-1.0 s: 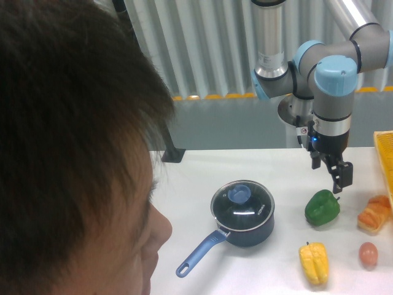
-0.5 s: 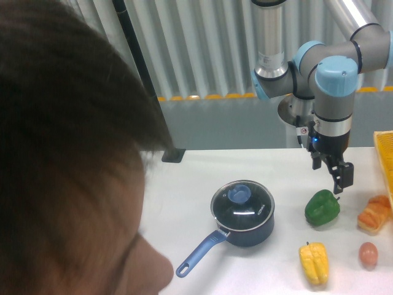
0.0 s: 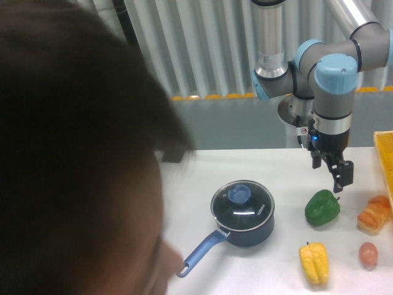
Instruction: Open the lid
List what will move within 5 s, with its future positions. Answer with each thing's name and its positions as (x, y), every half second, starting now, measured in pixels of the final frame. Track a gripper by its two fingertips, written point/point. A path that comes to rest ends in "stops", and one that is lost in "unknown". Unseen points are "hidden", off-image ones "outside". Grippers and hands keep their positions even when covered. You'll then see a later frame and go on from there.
black two-finger gripper: (316, 167)/(338, 191) (288, 166)/(310, 188) (251, 170)/(275, 188) (229, 183)/(256, 199) (223, 186)/(250, 200) (222, 189)/(247, 202) (225, 191)/(246, 203) (227, 193)/(244, 203) (227, 192)/(245, 202) (227, 190)/(245, 200) (231, 185)/(249, 196)

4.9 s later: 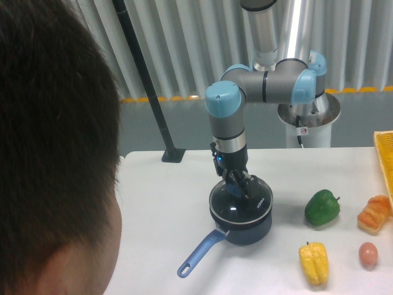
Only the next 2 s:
glass lid with blue knob: (241, 199) (252, 196) (262, 193) (277, 189) (291, 186)
black two-finger gripper: (228, 186)/(247, 197) (239, 182)/(257, 194) (250, 178)/(267, 192) (264, 173)/(280, 189) (278, 170)/(294, 186)

